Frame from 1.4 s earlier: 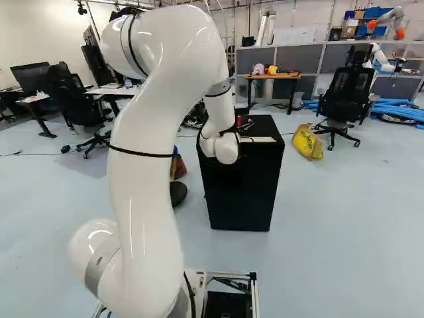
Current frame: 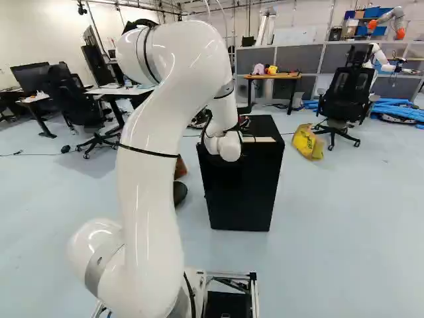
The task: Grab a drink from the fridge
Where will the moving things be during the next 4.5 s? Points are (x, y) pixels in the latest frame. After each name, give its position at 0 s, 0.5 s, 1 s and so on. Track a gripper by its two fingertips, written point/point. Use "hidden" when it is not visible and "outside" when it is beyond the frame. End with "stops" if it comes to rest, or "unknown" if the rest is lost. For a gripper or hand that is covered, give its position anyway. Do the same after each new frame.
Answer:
red drink can: (238, 123) (239, 119) (239, 117) (239, 114) (235, 114) (228, 116) (216, 122) (203, 132) (195, 144) (193, 153)
robot gripper: (233, 123)/(246, 123) (233, 120)/(246, 119) (233, 117)/(245, 117) (233, 115)/(245, 114) (229, 115)/(242, 114) (221, 117)/(235, 117) (209, 123)/(224, 123) (196, 134)/(212, 133) (188, 145)/(204, 145) (185, 154)/(201, 153)

